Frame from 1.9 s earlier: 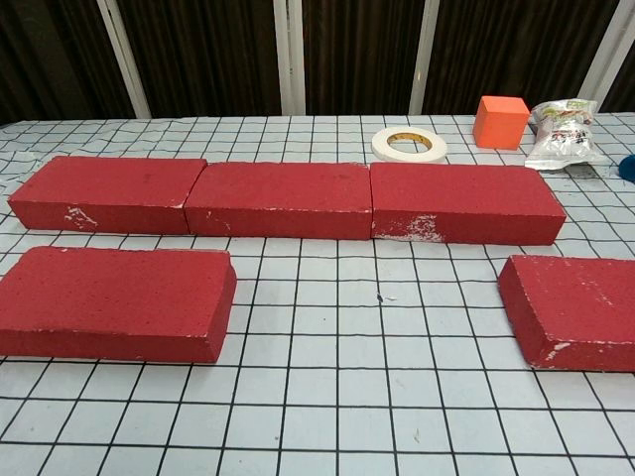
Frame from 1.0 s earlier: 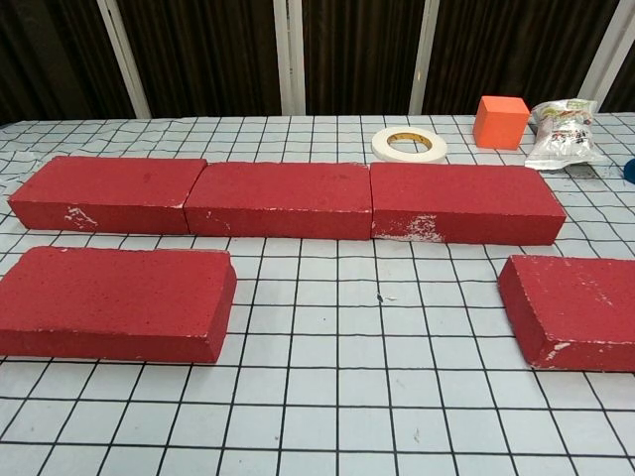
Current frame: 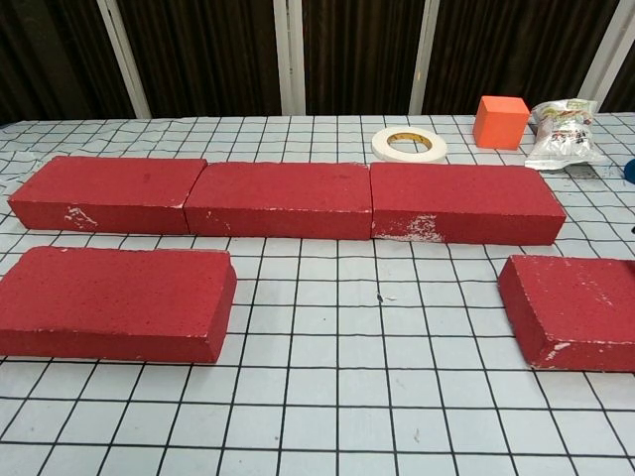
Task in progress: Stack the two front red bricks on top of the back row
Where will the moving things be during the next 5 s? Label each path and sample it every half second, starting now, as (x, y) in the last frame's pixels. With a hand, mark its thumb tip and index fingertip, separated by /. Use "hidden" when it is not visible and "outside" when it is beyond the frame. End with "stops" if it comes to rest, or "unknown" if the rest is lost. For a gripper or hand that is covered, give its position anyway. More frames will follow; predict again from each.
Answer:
red brick with chipped paint: (631, 313) (631, 313) (631, 313) (629, 309) (630, 307) (593, 213) (519, 144) (428, 136) (401, 155) (391, 160) (385, 166)
right robot hand: (633, 332)/(632, 231) (633, 347)/(611, 246) (633, 350)/(605, 247) (633, 349)/(600, 247) (633, 347)/(600, 258) (605, 245)/(557, 165) (529, 167)/(486, 103) (426, 154)/(405, 104) (396, 172)/(382, 122) (386, 177)/(372, 129) (380, 184)/(367, 135)

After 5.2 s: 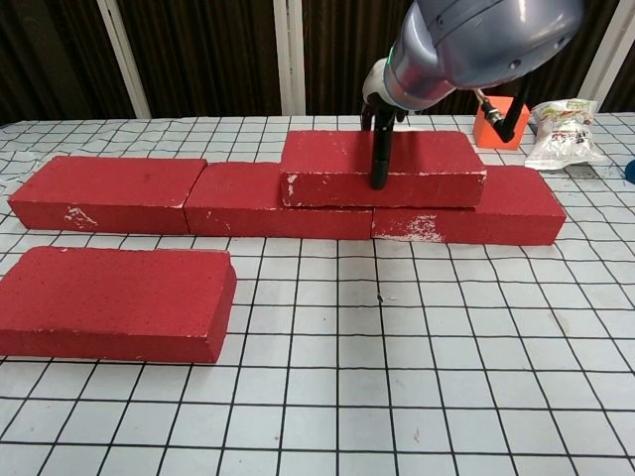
right robot hand: (377, 186)/(365, 137) (378, 190)/(367, 137) (376, 188)/(366, 126) (372, 182)/(360, 120) (482, 135)/(458, 50) outside outside outside outside outside outside
left robot hand: outside outside outside outside outside outside (0, 273)/(18, 171) (16, 294)/(57, 190) (44, 329)/(122, 222) (56, 341)/(134, 239) (65, 334)/(139, 235)

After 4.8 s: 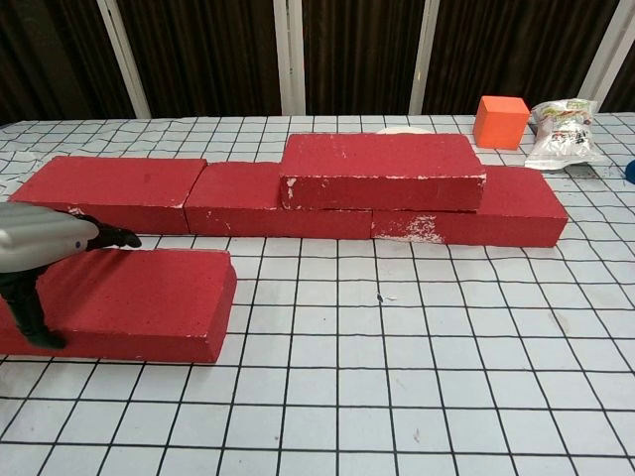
red brick: (105, 304) (111, 283) (105, 213) (124, 140) (128, 112) (131, 128) (151, 146) (170, 157) (182, 163) (189, 164) (189, 167)
left robot hand: (62, 344)/(139, 244) (68, 318)/(140, 222) (59, 240)/(131, 160) (85, 164)/(140, 90) (95, 133)/(142, 68) (100, 147)/(146, 89) (122, 165)/(163, 108) (141, 175)/(182, 118) (154, 182)/(196, 125) (161, 184)/(203, 125) (162, 182)/(204, 120)

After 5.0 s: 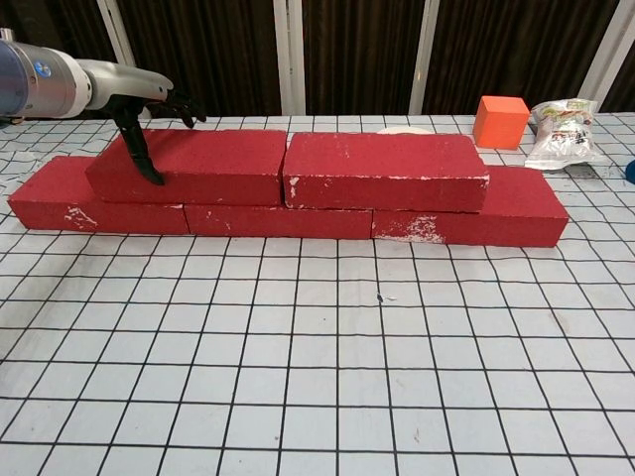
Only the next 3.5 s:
left robot hand: (162, 182)/(204, 120) (163, 181)/(205, 116) (75, 165)/(119, 77) (28, 199)/(77, 124) (39, 209)/(84, 138) (53, 222)/(100, 150) (61, 226)/(107, 153) (62, 226)/(109, 154)

